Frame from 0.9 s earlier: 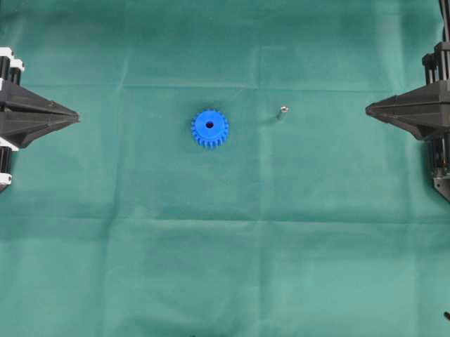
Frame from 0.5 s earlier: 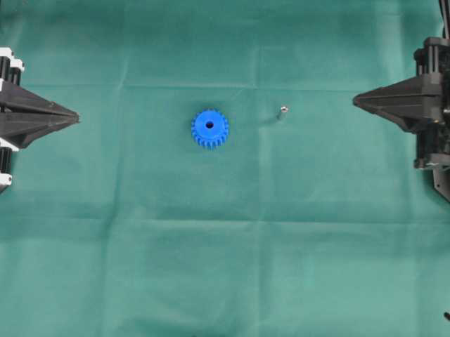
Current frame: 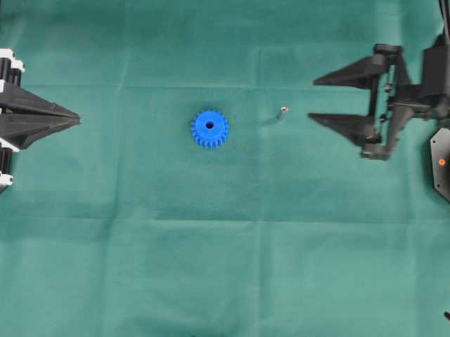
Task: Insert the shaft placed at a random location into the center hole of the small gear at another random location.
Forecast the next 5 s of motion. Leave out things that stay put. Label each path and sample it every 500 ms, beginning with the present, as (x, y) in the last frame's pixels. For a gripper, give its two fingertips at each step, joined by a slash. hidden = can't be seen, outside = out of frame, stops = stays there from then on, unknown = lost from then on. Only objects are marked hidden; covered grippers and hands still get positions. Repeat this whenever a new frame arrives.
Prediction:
small metal shaft: (282, 113) (282, 113) (282, 113) (282, 113) (281, 110) (280, 101) (270, 102) (234, 108) (211, 113) (208, 116) (207, 118)
robot's right gripper: (302, 119)/(307, 74) (278, 125)/(285, 88) (272, 126)/(280, 92) (276, 110)/(278, 105) (274, 108)/(276, 102) (274, 99)/(276, 93) (263, 100)/(265, 94) (221, 108)/(222, 102) (200, 112)/(201, 106) (199, 114)/(200, 108) (199, 116)/(199, 110)

